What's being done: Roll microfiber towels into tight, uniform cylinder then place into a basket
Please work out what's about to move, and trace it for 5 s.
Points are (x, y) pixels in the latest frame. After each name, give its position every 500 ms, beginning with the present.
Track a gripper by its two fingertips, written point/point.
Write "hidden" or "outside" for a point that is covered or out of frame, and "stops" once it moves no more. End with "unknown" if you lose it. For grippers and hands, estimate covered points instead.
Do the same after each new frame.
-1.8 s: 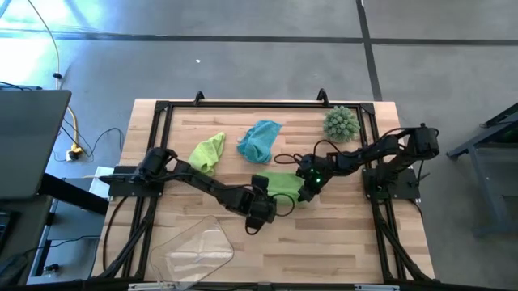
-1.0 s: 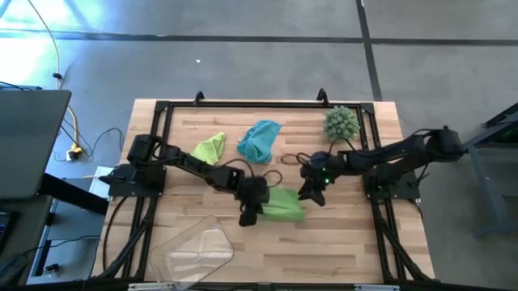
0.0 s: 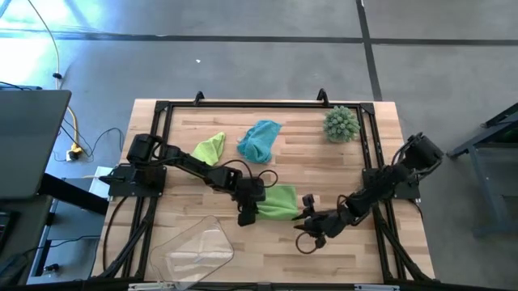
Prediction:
green microfiber towel: (274, 202) (273, 201) (271, 199) (269, 198) (269, 199) (270, 199) (271, 197) (270, 196) (270, 195) (270, 192) (269, 188)
robot's left gripper: (257, 213)/(257, 213) (257, 213)/(257, 214) (254, 211)/(254, 213) (249, 196)/(248, 203) (256, 198)/(254, 207) (248, 203)/(248, 212) (248, 206)/(248, 206) (249, 202)/(249, 203) (250, 202)/(250, 203) (247, 199)/(247, 201) (240, 181)/(239, 188)
robot's right gripper: (293, 226)/(291, 220) (291, 216)/(289, 207) (291, 211)/(291, 203) (288, 209)/(288, 209) (287, 210)/(287, 209) (286, 209)/(287, 208) (289, 204)/(289, 200) (291, 209)/(290, 202) (289, 208)/(287, 197) (287, 203)/(288, 194) (287, 199)/(287, 198)

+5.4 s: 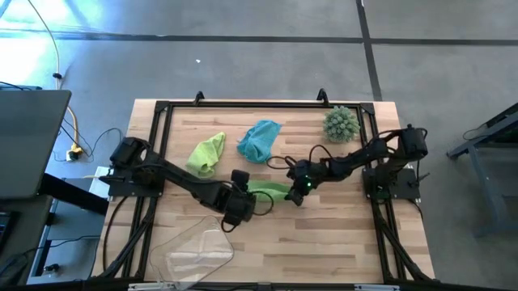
robot's left gripper: (249, 191)/(247, 198) (249, 192)/(248, 199) (253, 193)/(252, 200) (251, 197)/(251, 199) (253, 197)/(253, 198) (253, 197)/(253, 198) (249, 189)/(249, 195) (264, 190)/(263, 197) (265, 185)/(264, 194) (264, 183)/(265, 191) (264, 182)/(264, 186)

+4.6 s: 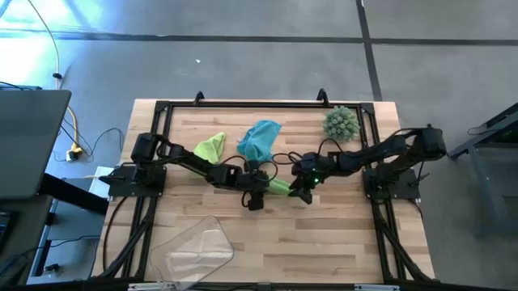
green microfiber towel: (271, 184) (273, 183) (272, 193) (259, 217) (229, 230) (208, 240) (206, 257) (209, 264) (209, 265) stops
robot's left gripper: (264, 182)/(265, 190) (264, 184)/(264, 186) (266, 190)/(266, 191) (254, 215)/(253, 215) (221, 230)/(221, 231) (199, 244)/(200, 244) (197, 262)/(198, 262) (203, 266)/(203, 266) (203, 268)/(205, 270) (201, 269)/(209, 277) (216, 232)/(223, 242)
robot's right gripper: (287, 196)/(288, 189) (300, 201)/(298, 192) (306, 201)/(304, 191) (308, 202)/(307, 195) (313, 207)/(312, 200) stops

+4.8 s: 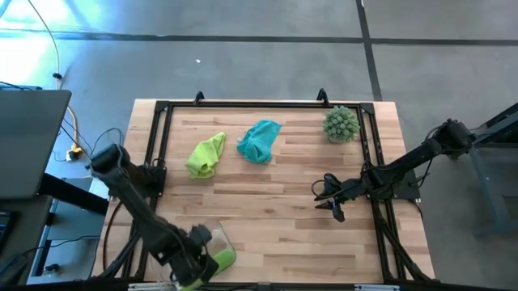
blue microfiber towel: (259, 141) (259, 141) (259, 141) (259, 141) (260, 142) (261, 143) (267, 156) (277, 178) (279, 187) stops
robot's left gripper: (201, 254)/(210, 262) (240, 184)/(245, 195) (251, 148)/(259, 155) (246, 138)/(255, 142) (247, 144)/(257, 148) (253, 151)/(256, 153) (258, 182)/(259, 182) (274, 188)/(274, 188) (279, 177)/(279, 178) (279, 169)/(280, 169) (277, 168)/(277, 169)
robot's right gripper: (314, 207)/(314, 201) (315, 207)/(314, 201) (315, 207)/(314, 201) (316, 207)/(315, 201) (316, 207)/(315, 201) (316, 207)/(315, 201) (315, 207)/(315, 201) (310, 207)/(309, 201) (308, 206)/(307, 201) (301, 200)/(301, 193) (288, 201)/(288, 194)

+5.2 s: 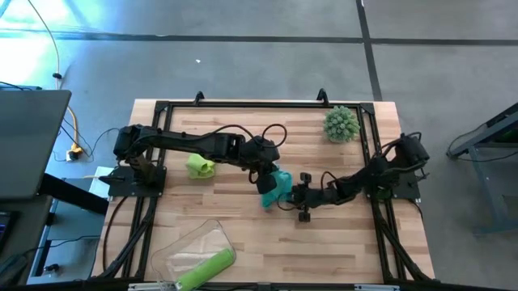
blue microfiber towel: (276, 187) (274, 190) (278, 196) (280, 202) (282, 202) (283, 196) (286, 187) (286, 187) (285, 188) (285, 188) (283, 183)
robot's left gripper: (277, 170)/(277, 170) (268, 172)/(268, 173) (261, 178)/(262, 184) (279, 197)/(277, 205) (277, 194)/(278, 202) (271, 185)/(273, 193) (278, 165)/(282, 172) (283, 161)/(285, 167) (279, 166)/(282, 173) (272, 168)/(273, 171) (265, 164)/(265, 164)
robot's right gripper: (287, 201)/(288, 195) (290, 207)/(290, 207) (298, 212)/(298, 212) (302, 202)/(302, 202) (301, 189)/(301, 189) (302, 173)/(302, 173) (298, 164)/(298, 164) (297, 163)/(297, 163) (296, 166)/(296, 166) stops

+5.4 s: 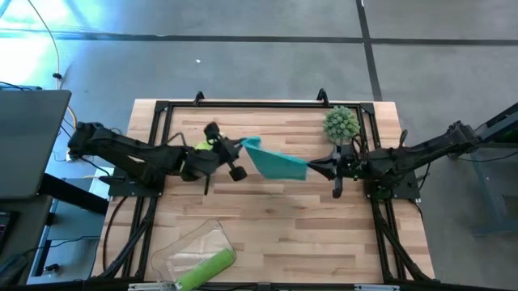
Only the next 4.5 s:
blue microfiber towel: (275, 162) (279, 153) (279, 145) (275, 159) (275, 177) (271, 187) (271, 185) (271, 181) stops
robot's left gripper: (248, 140)/(248, 140) (247, 136)/(247, 136) (247, 118)/(247, 118) (250, 172)/(250, 172) (248, 207)/(248, 207) (244, 220)/(244, 220) (245, 192)/(245, 192) (246, 179)/(246, 179) (245, 175)/(245, 175) (246, 172)/(246, 172)
robot's right gripper: (308, 163)/(308, 163) (314, 145)/(314, 145) (315, 124)/(315, 124) (312, 163)/(312, 163) (311, 196)/(311, 196) (303, 212)/(303, 212) (302, 189)/(302, 189) (300, 172)/(300, 172) (300, 166)/(300, 166) (299, 168)/(299, 168)

